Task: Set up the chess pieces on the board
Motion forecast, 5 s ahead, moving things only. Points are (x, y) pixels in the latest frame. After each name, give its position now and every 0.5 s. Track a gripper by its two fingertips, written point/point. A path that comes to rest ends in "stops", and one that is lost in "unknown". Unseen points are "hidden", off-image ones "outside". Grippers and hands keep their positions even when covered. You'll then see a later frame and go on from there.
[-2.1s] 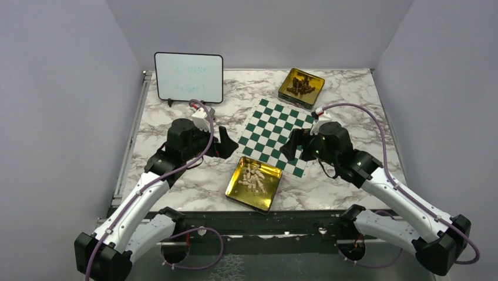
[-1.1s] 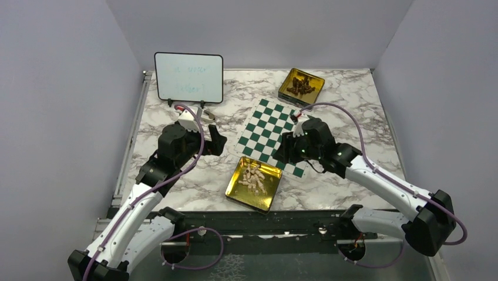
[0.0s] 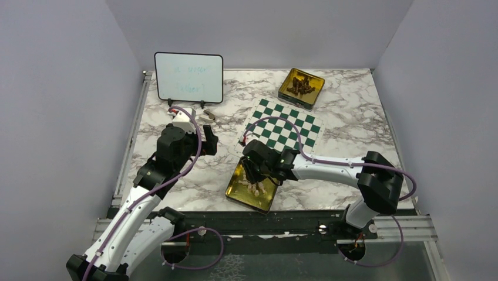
robot's right gripper: (248, 178)/(254, 174) (250, 180)/(256, 176) (252, 180)/(255, 178) (252, 178)/(255, 177) (252, 162)/(255, 161) (278, 138)/(281, 137) (300, 141)/(303, 141) (305, 147)/(308, 147) stops

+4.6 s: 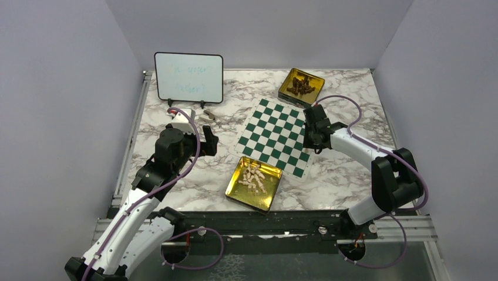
robot's left gripper: (194, 135)/(217, 137) (194, 135)/(217, 137) (194, 135)/(217, 137) (194, 135)/(217, 137) (196, 136)/(219, 138) (189, 134)/(213, 136) (179, 134)/(204, 134) stops
robot's right gripper: (306, 145)/(309, 146) (306, 144)/(309, 145) (306, 147)/(311, 148) (304, 146)/(316, 148) (295, 140)/(304, 141) (260, 171)/(267, 168) (246, 185)/(252, 180) stops

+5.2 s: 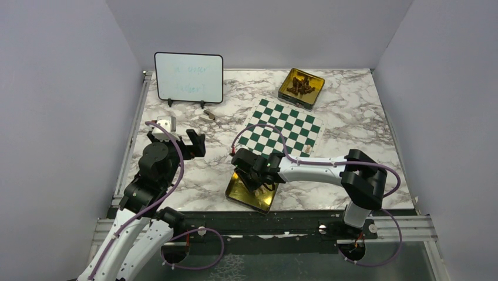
robot's right gripper: (247, 187)/(251, 183) (248, 186)/(250, 184) (248, 173)/(251, 171) (277, 154)/(280, 153) (295, 161)/(298, 160) (297, 168)/(300, 167) (297, 169)/(300, 169) (297, 168)/(300, 168) (297, 169)/(301, 169) (295, 169)/(303, 168) (286, 160)/(292, 160)

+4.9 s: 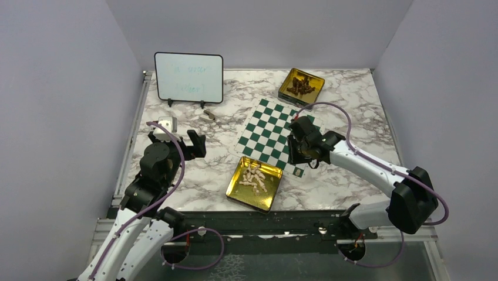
light wooden chess piece: (257, 191) (257, 191) hidden hidden hidden hidden hidden hidden hidden hidden (290, 166)
robot's right gripper: (290, 161)/(296, 160) (266, 173)/(271, 171) (254, 190)/(259, 187) (253, 190)/(258, 187) (255, 192)/(259, 189) (255, 191)/(258, 190) (256, 189)/(258, 187) (258, 174)/(260, 173) (286, 139)/(288, 139) (293, 161)/(296, 160) (290, 164)/(293, 163)

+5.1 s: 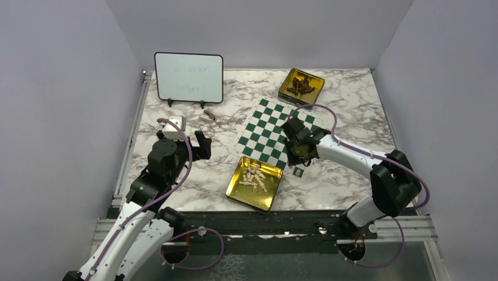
robot's right gripper: (290, 164)/(292, 163) (289, 165)/(292, 165) (289, 166)/(291, 165) (287, 167)/(293, 166) (286, 162)/(293, 161) (272, 162)/(278, 161) (254, 185)/(259, 182) (252, 187)/(257, 184) (253, 188)/(257, 186) (254, 187)/(256, 186) (252, 183)/(254, 182)

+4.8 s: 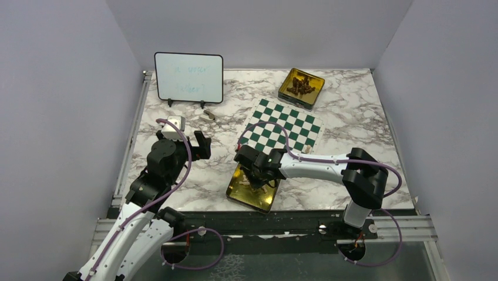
robot's right gripper: (253, 186)/(255, 185) (254, 174)/(256, 173) (283, 152)/(285, 151) (293, 155)/(295, 155) (293, 156)/(295, 155) (293, 158)/(295, 157) (293, 158)/(295, 158) (291, 159)/(296, 158) (291, 159)/(297, 158) (288, 152)/(294, 152) (264, 170)/(269, 168)

